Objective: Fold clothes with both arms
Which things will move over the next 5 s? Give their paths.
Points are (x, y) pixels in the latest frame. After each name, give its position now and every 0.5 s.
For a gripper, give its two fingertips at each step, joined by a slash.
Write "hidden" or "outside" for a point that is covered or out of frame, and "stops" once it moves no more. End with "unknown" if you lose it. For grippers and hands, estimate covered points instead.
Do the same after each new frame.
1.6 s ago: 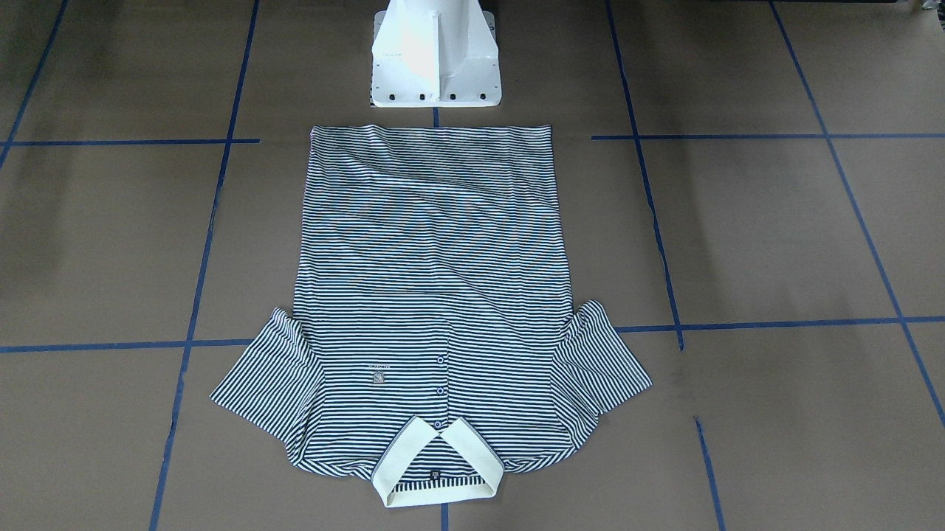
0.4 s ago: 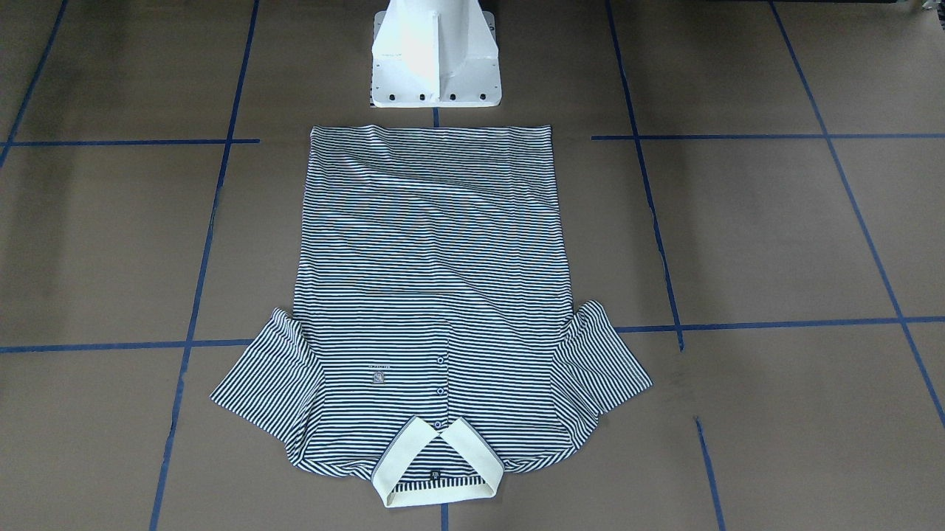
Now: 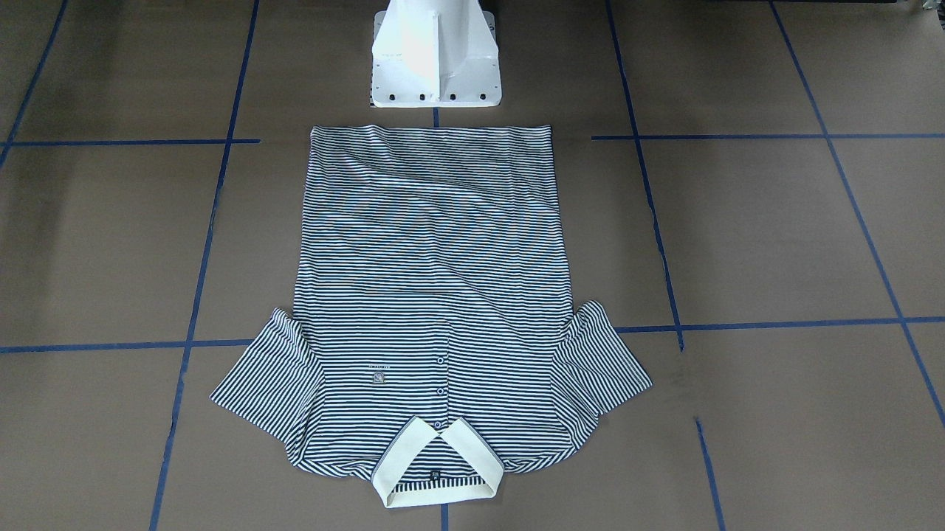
robot's right gripper: outside outside (149, 414)/(85, 422) (213, 419)/(169, 423) (239, 408)/(202, 411) (242, 405)/(207, 408) (240, 404)/(205, 406) (237, 404)/(210, 405) (232, 405)/(231, 405) (289, 395)/(289, 395) (380, 399)/(380, 399)

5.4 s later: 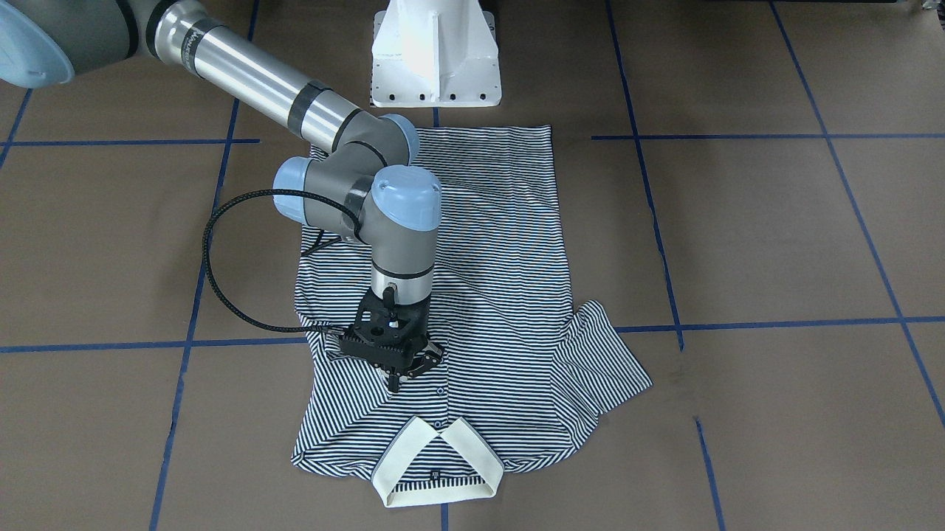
robot's left gripper: outside outside outside outside/(880, 308) (782, 369)/(722, 349) (681, 366)/(648, 365) (660, 380)/(631, 382) (658, 385)/(632, 386) (650, 387)/(636, 387) (632, 389)/(631, 389) (584, 396)/(583, 396)
robot's right gripper: (398, 393)/(397, 393) (413, 399)/(389, 395) (392, 429)/(323, 429) (224, 458)/(141, 474) (23, 450)/outside (3, 437)/outside stops

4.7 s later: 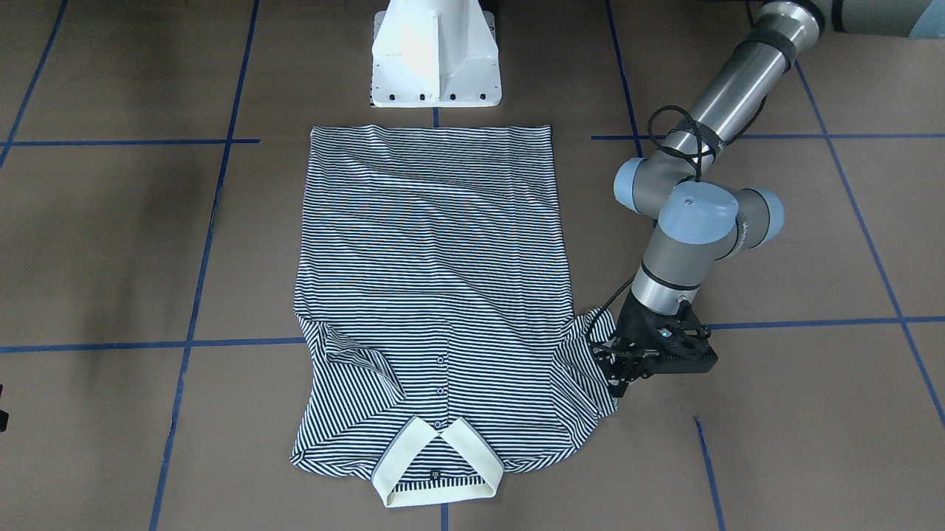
robot's left gripper: (615, 394)/(614, 394) (545, 387)/(544, 387) (498, 376)/(497, 376) (516, 375)/(483, 377) (582, 393)/(527, 385) (602, 389)/(571, 385) (599, 375)/(576, 373) (580, 360)/(562, 359) (588, 354)/(570, 353) (585, 353)/(568, 352) (579, 351)/(566, 350)

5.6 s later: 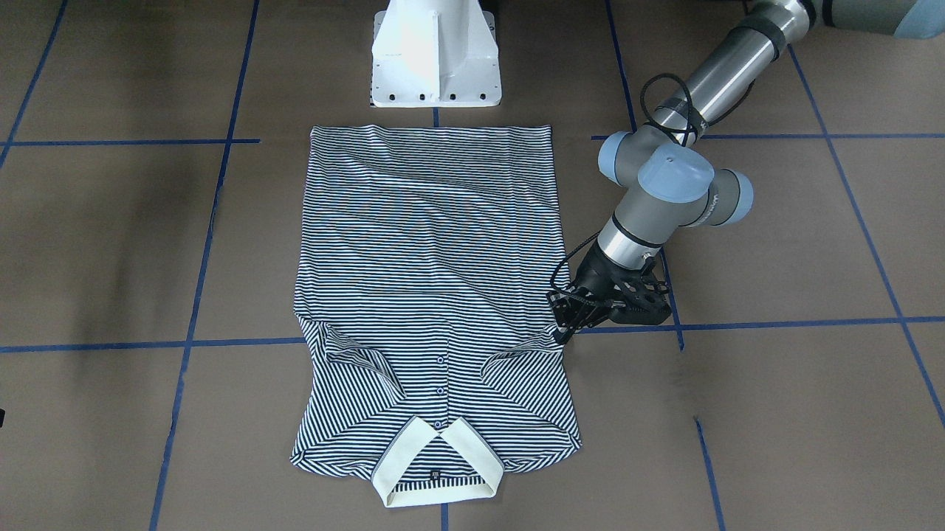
robot's left gripper: (559, 341)/(558, 341) (540, 326)/(537, 326) (539, 309)/(505, 305) (534, 293)/(488, 283) (544, 303)/(497, 289) (571, 324)/(520, 307) stops
robot's right gripper: outside outside outside (10, 432)/outside (150, 417)/(81, 429) (283, 370)/(244, 377) (333, 345)/(301, 353) (340, 346)/(316, 352) (338, 350)/(317, 356) (335, 356)/(331, 357) (344, 348)/(343, 348)

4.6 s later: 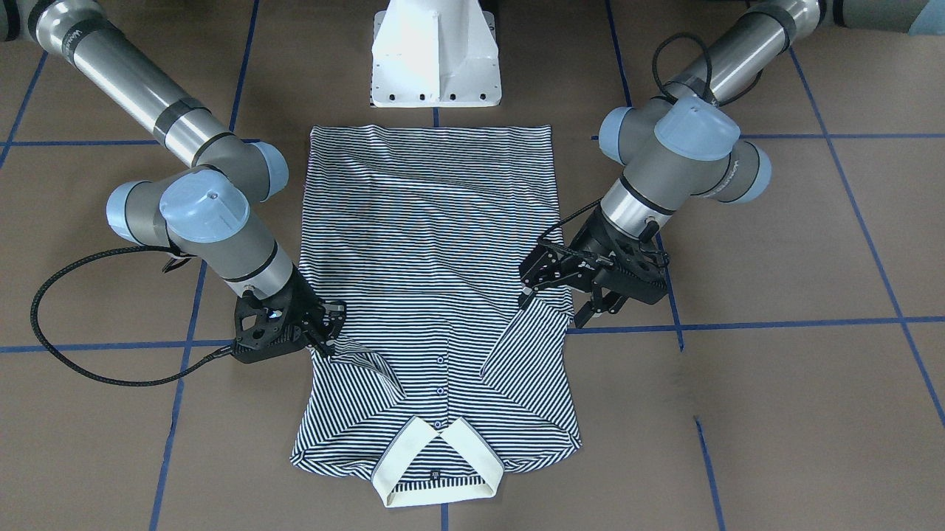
robot's left gripper: (574, 325)/(522, 307) (574, 325)/(523, 307) (575, 325)/(523, 307) (573, 321)/(521, 303) (565, 255)/(515, 235) (572, 170)/(529, 155) (561, 142)/(535, 138) (560, 135)/(536, 134) (550, 131)/(530, 131) stops
robot's right gripper: (334, 356)/(334, 356) (348, 343)/(347, 343) (367, 324)/(353, 329) (384, 287)/(336, 304) (350, 232)/(296, 240) (342, 160)/(296, 161) (333, 144)/(291, 142) (329, 145)/(286, 142) stops

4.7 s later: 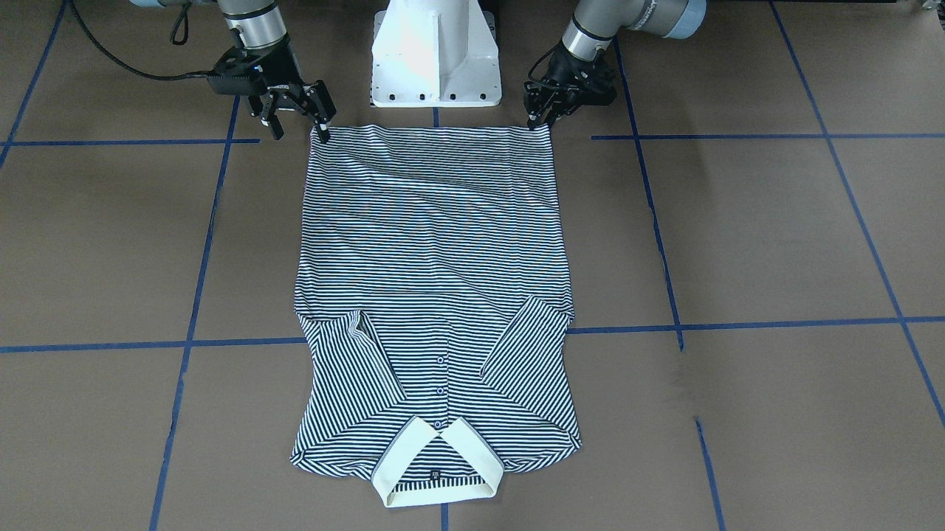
robot's left gripper: (545, 131)/(531, 131) (544, 132)/(533, 132) (538, 133)/(538, 133) (535, 133)/(534, 133) (531, 130)/(530, 130) (530, 129)/(530, 129) (530, 128)/(529, 128) (529, 127)/(528, 127) (528, 126)/(528, 126) (527, 117)/(526, 116) (536, 27)/(536, 27)
robot's right gripper: (324, 146)/(281, 143) (323, 146)/(280, 143) (322, 145)/(282, 141) (316, 137)/(289, 131) (321, 133)/(295, 127) (330, 133)/(306, 127) (329, 137)/(307, 132) (325, 143)/(304, 138) (318, 143)/(314, 142) (315, 138)/(314, 138) (292, 75)/(291, 75)

